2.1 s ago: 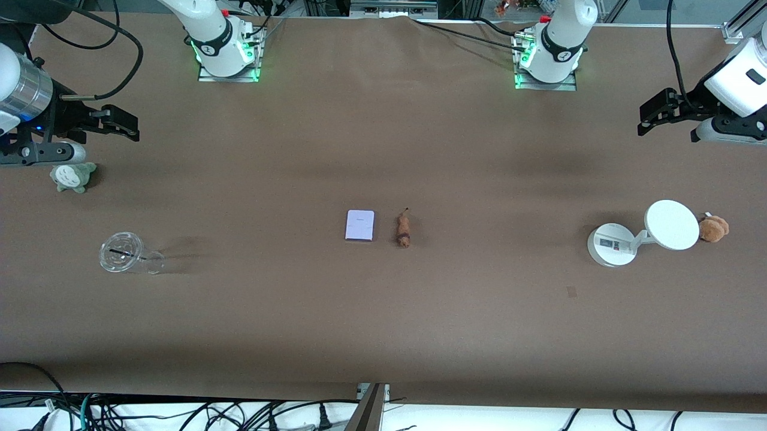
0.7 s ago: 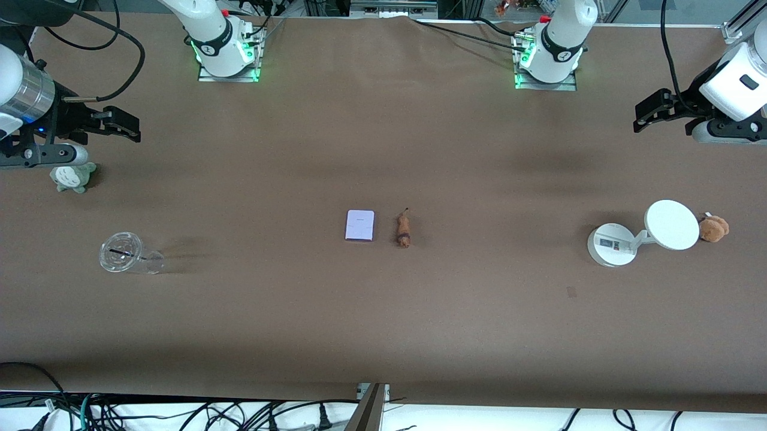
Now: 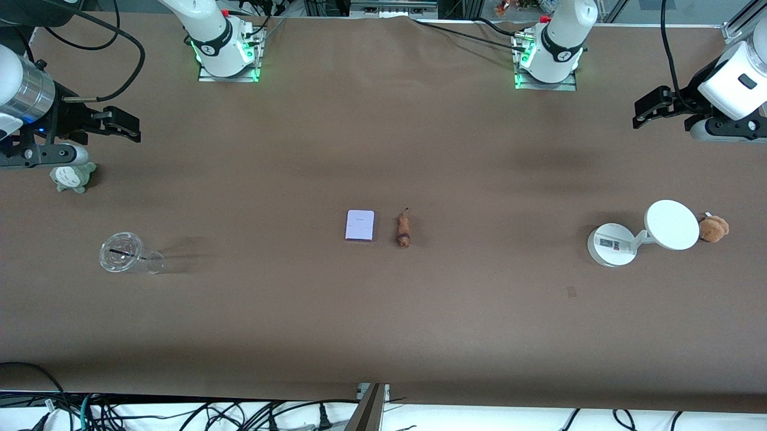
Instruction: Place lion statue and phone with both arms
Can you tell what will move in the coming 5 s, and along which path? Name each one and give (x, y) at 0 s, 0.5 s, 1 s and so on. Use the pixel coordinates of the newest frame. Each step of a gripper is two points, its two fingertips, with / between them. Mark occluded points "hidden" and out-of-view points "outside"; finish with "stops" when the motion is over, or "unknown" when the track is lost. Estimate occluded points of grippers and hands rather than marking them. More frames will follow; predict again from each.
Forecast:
robot's left gripper: (636, 123)/(684, 125) (637, 121)/(685, 123) (620, 122)/(667, 122) (536, 147)/(579, 144) (475, 191)/(514, 185) (422, 196)/(459, 191) (399, 214)/(434, 210) (381, 221)/(414, 221) (386, 230)/(418, 232) (396, 237)/(412, 237) (406, 238)/(419, 238)
robot's right gripper: (89, 140)/(137, 138) (89, 140)/(137, 138) (89, 141)/(137, 139) (90, 142)/(138, 140) (94, 155)/(141, 153) (109, 169)/(155, 166) (108, 171)/(153, 168) (122, 190)/(165, 188) (153, 215)/(192, 211) (190, 222)/(228, 219) (219, 223)/(255, 221)

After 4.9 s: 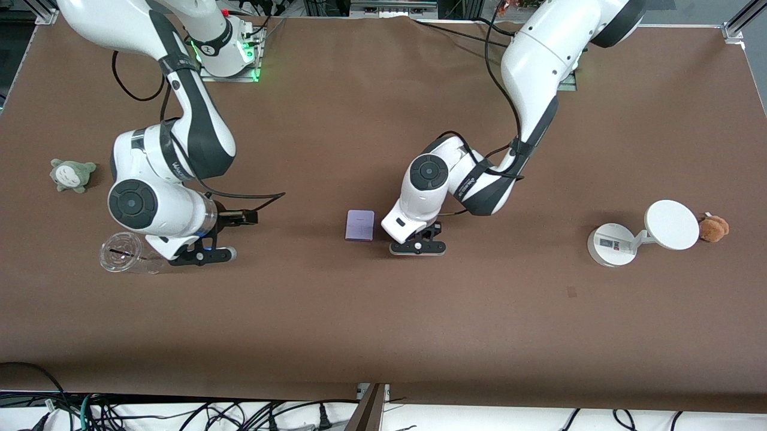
lilac folded phone: (360, 225) (360, 225) (360, 225) (360, 225) (360, 225) (360, 225) (360, 225) (360, 225) (309, 246) (249, 260) (207, 261)
robot's left gripper: (402, 239)/(415, 239) (449, 244)/(462, 244) (511, 250)/(524, 252) (543, 253)/(555, 255) (549, 256)/(561, 259) (540, 251)/(567, 259) (568, 230)/(608, 240) (642, 157)/(694, 161) (665, 143)/(720, 145) (681, 148)/(736, 148) (684, 148)/(740, 148)
robot's right gripper: (214, 223)/(250, 221) (259, 218)/(295, 219) (308, 217)/(341, 222) (340, 218)/(371, 224) (341, 223)/(371, 229) (345, 224)/(375, 228) (345, 224)/(375, 228) (347, 227)/(373, 230) (315, 246)/(343, 248) (216, 266)/(245, 266) (189, 263)/(217, 264)

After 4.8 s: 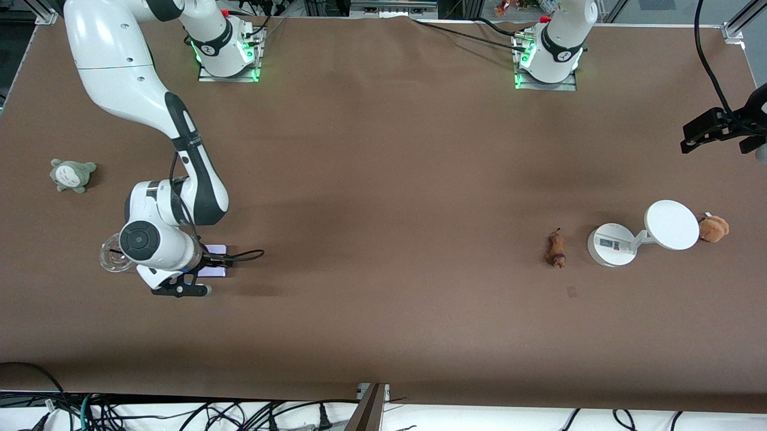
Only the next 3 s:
robot's left gripper: (685, 148)/(740, 148) (688, 148)/(743, 147) (682, 146)/(737, 145) (685, 145)/(740, 143) (677, 161)/(726, 161) (662, 164)/(712, 163) (663, 165)/(713, 165)
robot's right gripper: (196, 262)/(224, 264) (183, 264)/(211, 265) (172, 269)/(206, 269) (139, 258)/(179, 257) (108, 205)/(154, 202) (94, 153)/(143, 148) (91, 142)/(141, 137)

